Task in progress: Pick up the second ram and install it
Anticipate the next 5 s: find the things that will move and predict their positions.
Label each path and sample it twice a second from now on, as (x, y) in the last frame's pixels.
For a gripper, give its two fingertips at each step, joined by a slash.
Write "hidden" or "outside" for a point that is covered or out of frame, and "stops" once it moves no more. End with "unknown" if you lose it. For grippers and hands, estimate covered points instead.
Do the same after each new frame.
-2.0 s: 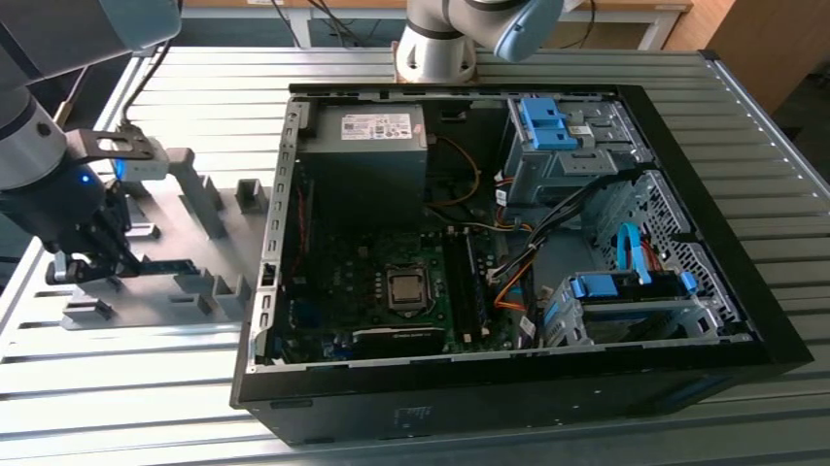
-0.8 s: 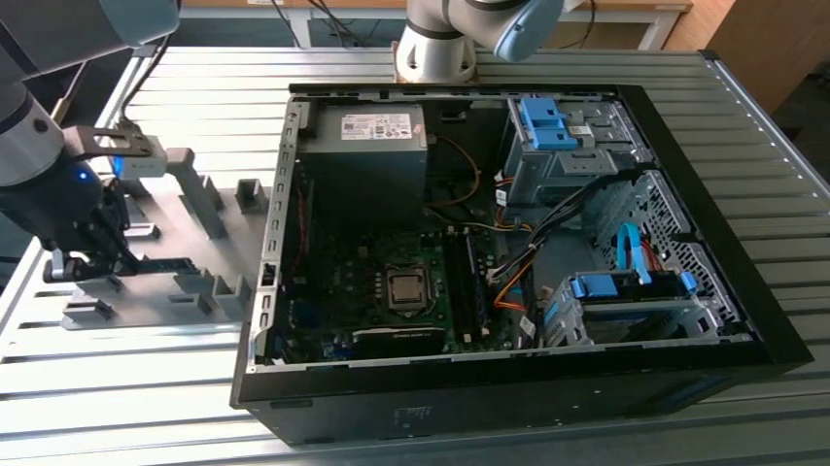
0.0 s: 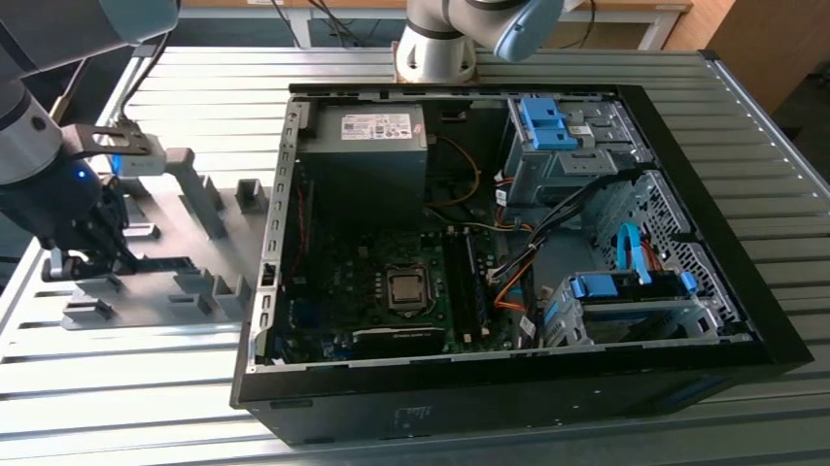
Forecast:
RAM stick: (119, 267) (117, 264) (115, 261) (112, 259) (110, 257) (108, 255) (106, 253) (103, 251) (101, 247) (98, 244) (94, 240)
gripper: (130, 268)/(129, 271) (129, 267)/(128, 270) (127, 265)/(126, 268) (123, 260)/(122, 264) (119, 256)/(118, 259) (116, 253)/(115, 257) (116, 253)/(115, 257) (115, 252)/(114, 255) (115, 252)/(114, 255) (112, 249)/(111, 252) (105, 242)/(104, 245)

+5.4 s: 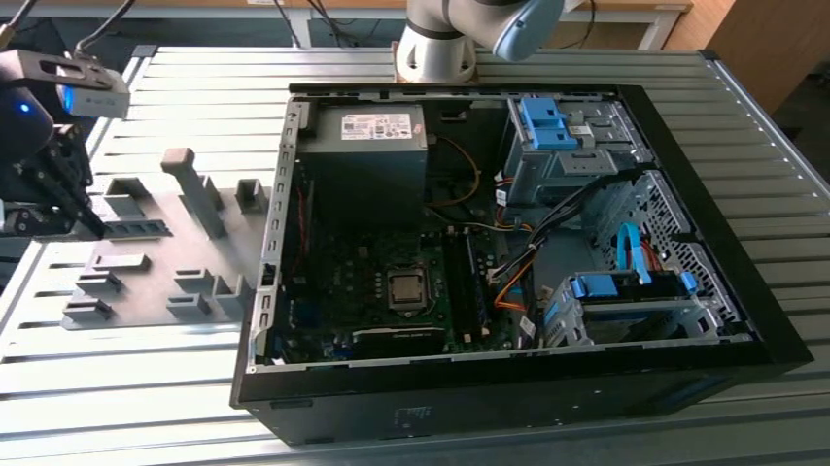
RAM stick: (87, 232) (80, 222) (70, 207) (58, 195) (47, 183) (36, 171) (31, 163) (32, 160) (39, 160) (49, 160) (66, 160)
gripper: (98, 235)/(97, 238) (89, 225)/(88, 229) (79, 214)/(77, 217) (67, 202)/(66, 206) (56, 190)/(54, 193) (45, 178)/(43, 182) (36, 169)/(34, 172) (35, 168)/(33, 172) (41, 168)/(39, 172) (58, 168)/(56, 171) (73, 167)/(72, 171)

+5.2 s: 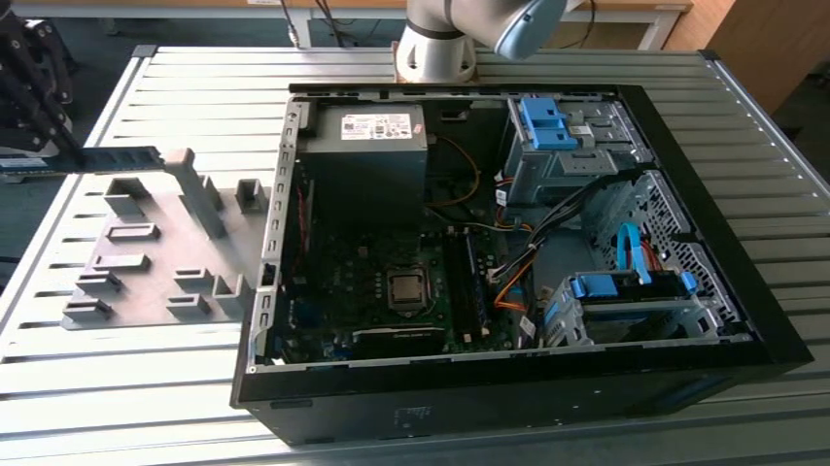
RAM stick: (73, 160) (85, 160) (100, 160) (118, 159) (137, 159) (156, 159) (173, 158) (190, 158) (205, 157) (219, 157) (230, 157)
gripper: (79, 167)/(77, 171) (92, 167)/(90, 171) (106, 167)/(105, 170) (123, 167)/(121, 170) (141, 166)/(140, 170) (158, 166)/(157, 170) (175, 166)/(174, 169) (191, 165)/(190, 169) (207, 165)/(206, 169) (220, 165)/(219, 168) (231, 165)/(230, 168)

